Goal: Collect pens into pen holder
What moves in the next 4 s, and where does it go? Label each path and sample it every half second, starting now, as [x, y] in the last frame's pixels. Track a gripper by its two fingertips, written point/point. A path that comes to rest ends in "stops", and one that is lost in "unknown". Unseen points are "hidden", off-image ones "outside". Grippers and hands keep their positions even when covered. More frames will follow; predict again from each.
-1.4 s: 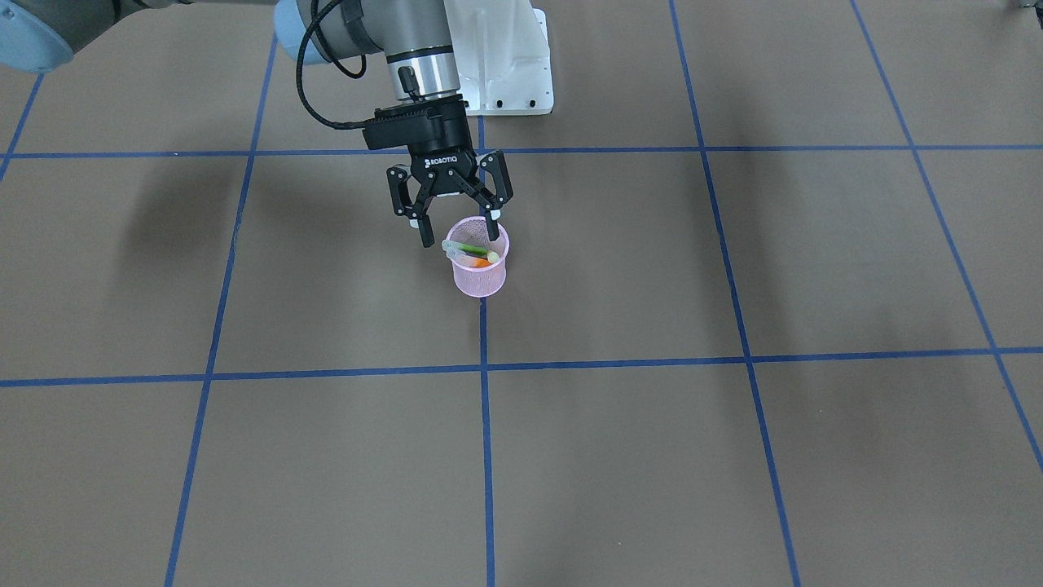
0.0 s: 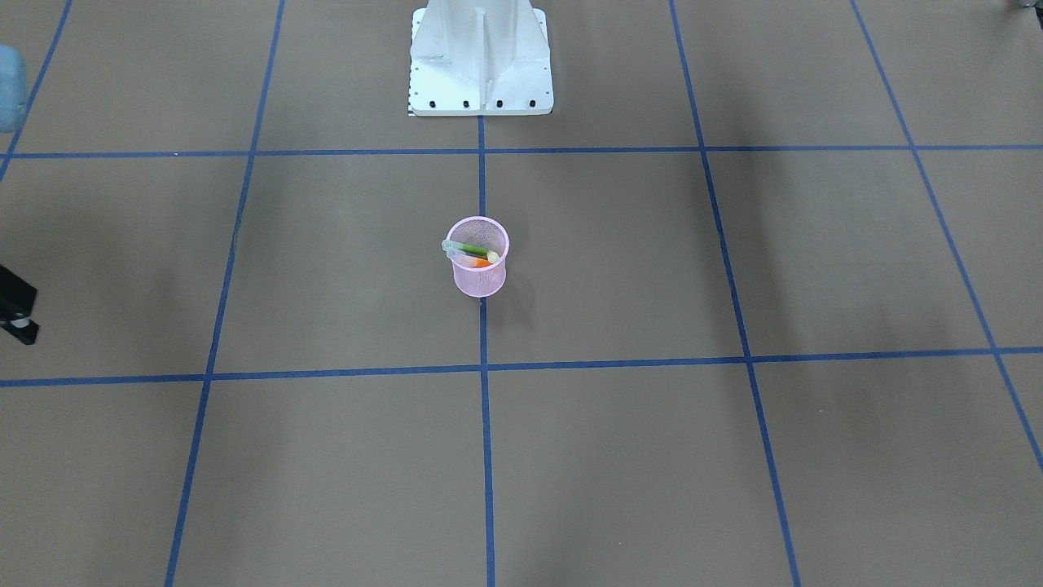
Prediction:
robot's right gripper: [27, 337]/outside outside outside outside stops

